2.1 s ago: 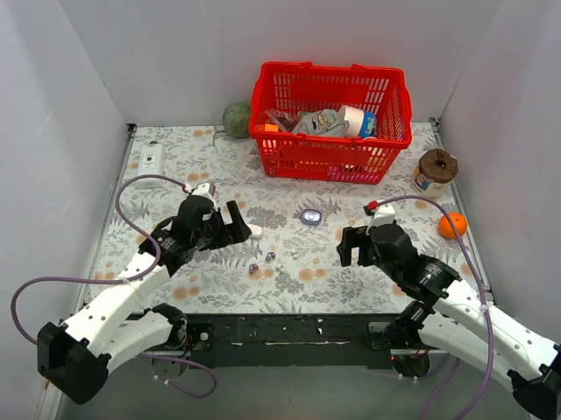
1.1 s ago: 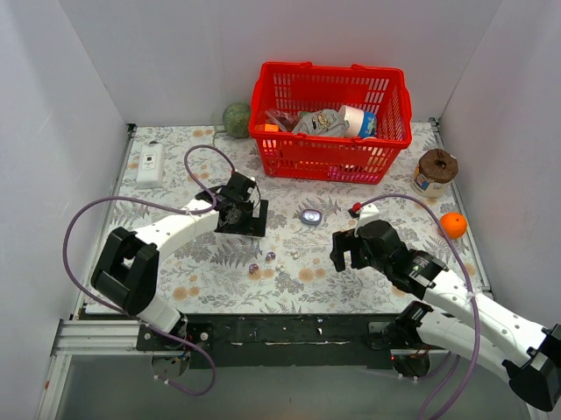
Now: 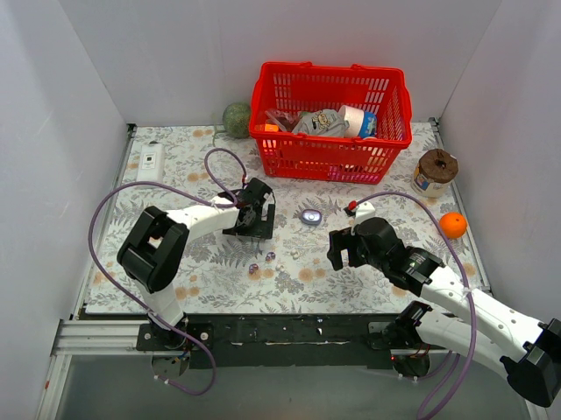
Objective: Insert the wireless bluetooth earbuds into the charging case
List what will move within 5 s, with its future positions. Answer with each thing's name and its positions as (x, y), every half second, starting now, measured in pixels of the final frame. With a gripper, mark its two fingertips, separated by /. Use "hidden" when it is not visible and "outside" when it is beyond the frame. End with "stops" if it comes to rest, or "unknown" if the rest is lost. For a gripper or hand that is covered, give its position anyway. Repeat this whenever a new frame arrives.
white charging case: hidden hidden hidden hidden hidden hidden (275, 237) (284, 246) (284, 246) (285, 249) (286, 250)
robot's left gripper: (234, 234)/(264, 237) (236, 232)/(264, 236) (240, 230)/(267, 235) (240, 230)/(266, 235) (242, 230)/(263, 234) (250, 209)/(271, 212) (267, 221)/(283, 237) (283, 236)/(297, 258) (281, 235)/(296, 256) (283, 238)/(298, 260) (284, 239)/(299, 261)
robot's right gripper: (329, 254)/(354, 244) (329, 253)/(355, 244) (329, 253)/(355, 244) (330, 254)/(356, 244) (330, 254)/(356, 244) (324, 239)/(350, 230) (309, 228)/(333, 215) (296, 239)/(316, 225) (289, 245)/(307, 232) stops

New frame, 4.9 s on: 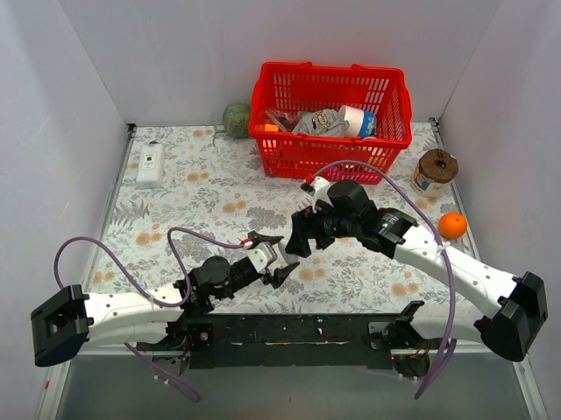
white charging case: (287, 250) (286, 250) (286, 250) (287, 251) (287, 251) (289, 250) (289, 251) (291, 251) (298, 247) (310, 236) (305, 244)
robot's left gripper: (284, 239)/(299, 261) (282, 239)/(297, 260) (282, 238)/(297, 260) (284, 240)/(299, 262) (283, 239)/(298, 261) (283, 240)/(298, 261) (283, 240)/(298, 261) (285, 240)/(300, 262) (281, 233)/(304, 261) (281, 233)/(301, 261) (297, 244)/(301, 266)
robot's right gripper: (287, 247)/(306, 235) (293, 243)/(313, 231) (291, 245)/(311, 231) (286, 250)/(307, 235) (291, 244)/(311, 232) (292, 239)/(312, 226) (290, 242)/(303, 233) (294, 244)/(296, 242) (301, 238)/(301, 238) (321, 223)/(321, 223) (309, 232)/(309, 232)

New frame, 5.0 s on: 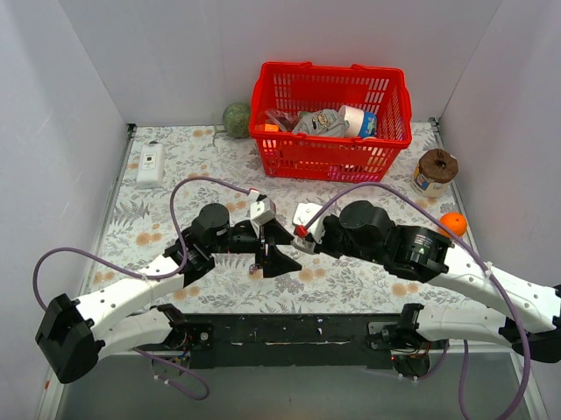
white charging case: (304, 245) (300, 249) (296, 251) (294, 250) (292, 248) (282, 247) (263, 248) (255, 246) stops
robot's left gripper: (297, 244)/(301, 266) (298, 246)/(301, 264) (299, 247)/(300, 261) (298, 250)/(299, 261) (298, 251)/(299, 259) (291, 246)/(293, 253) (268, 250)/(271, 258) (262, 248)/(266, 256) stops
robot's right gripper: (308, 232)/(308, 232) (302, 237)/(302, 237) (295, 240)/(295, 240) (294, 239)/(294, 239) (294, 239)/(294, 239) (288, 242)/(303, 216) (311, 245)/(331, 233) (306, 261)/(320, 252) (300, 252)/(312, 247) (297, 250)/(309, 245) (295, 251)/(306, 245)

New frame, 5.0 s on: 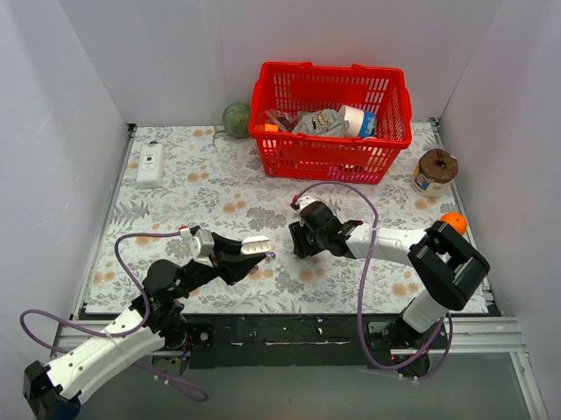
white charging case: (256, 245) (256, 245) (257, 245) (260, 245) (275, 247) (294, 249) (295, 249) (293, 250) (292, 250) (292, 247) (282, 245)
white earbud: (295, 255) hidden hidden hidden (312, 232) (316, 257) (304, 262) (301, 255) (300, 253) (298, 250) (288, 249)
robot's left gripper: (261, 245)/(265, 253) (262, 245)/(265, 253) (262, 245)/(266, 253) (263, 245)/(266, 252) (282, 248)/(284, 257) (299, 250)/(298, 259) (300, 251)/(300, 261) (300, 254)/(299, 263) (300, 254)/(299, 263) (299, 250)/(299, 259) (290, 245)/(291, 254)
robot's right gripper: (295, 251)/(306, 245) (288, 251)/(299, 245) (287, 253)/(293, 250) (299, 244)/(299, 244) (317, 236)/(317, 236) (317, 257)/(317, 257) (306, 262)/(306, 262) (304, 254)/(304, 254) (302, 252)/(302, 252) (301, 255)/(304, 246) (320, 239)/(326, 228)

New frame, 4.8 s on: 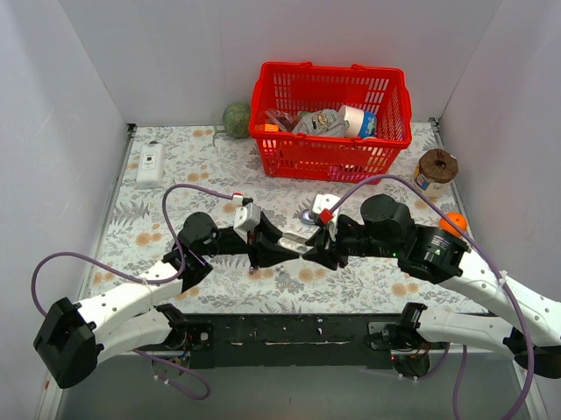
white charging case: (294, 243) (265, 247) (260, 251) (258, 253) stops
white earbud: (299, 248) (272, 250) (267, 254) (265, 257) stops
robot's left gripper: (299, 247)/(299, 256) (272, 247)/(274, 256) (265, 250)/(268, 260) (263, 254)/(266, 263) stops
robot's right gripper: (303, 254)/(306, 242) (310, 260)/(314, 254) (290, 266)/(296, 260) (280, 266)/(280, 266) (281, 275)/(281, 275) (287, 264)/(287, 264) (291, 254)/(291, 254) (289, 258)/(289, 258) (289, 261)/(289, 261) (285, 257)/(285, 257) (285, 251)/(292, 244)

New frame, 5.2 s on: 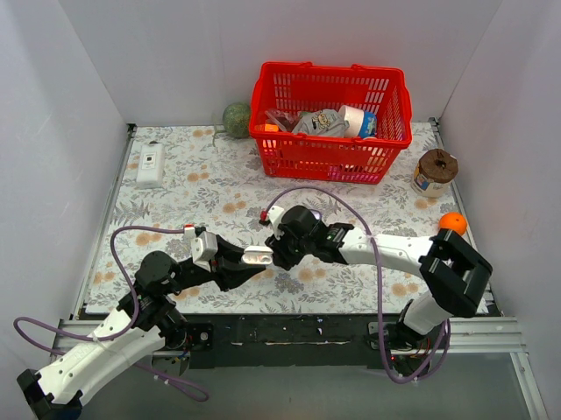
white charging case: (257, 255) (256, 255) (256, 256) (256, 256) (257, 256) (258, 256) (262, 257) (280, 258) (290, 259) stops
white earbud: (264, 259) (263, 259) (263, 259) (263, 260) (264, 260) (265, 260) (268, 260) (285, 264) (296, 266) hidden hidden
robot's left gripper: (263, 256)/(265, 265) (262, 256)/(264, 265) (262, 257)/(264, 265) (262, 257)/(265, 266) (262, 257)/(265, 266) (262, 257)/(265, 266) (265, 258)/(268, 267) (289, 261)/(289, 270) (295, 263)/(294, 272) stops
robot's right gripper: (275, 261)/(282, 252) (275, 267)/(282, 257) (273, 268)/(281, 259) (275, 267)/(282, 259) (280, 261)/(286, 256) (284, 258)/(286, 256) (296, 239)/(299, 236) (318, 262)/(319, 257) (303, 262)/(304, 258) (288, 262)/(288, 258) (285, 256)/(286, 251)

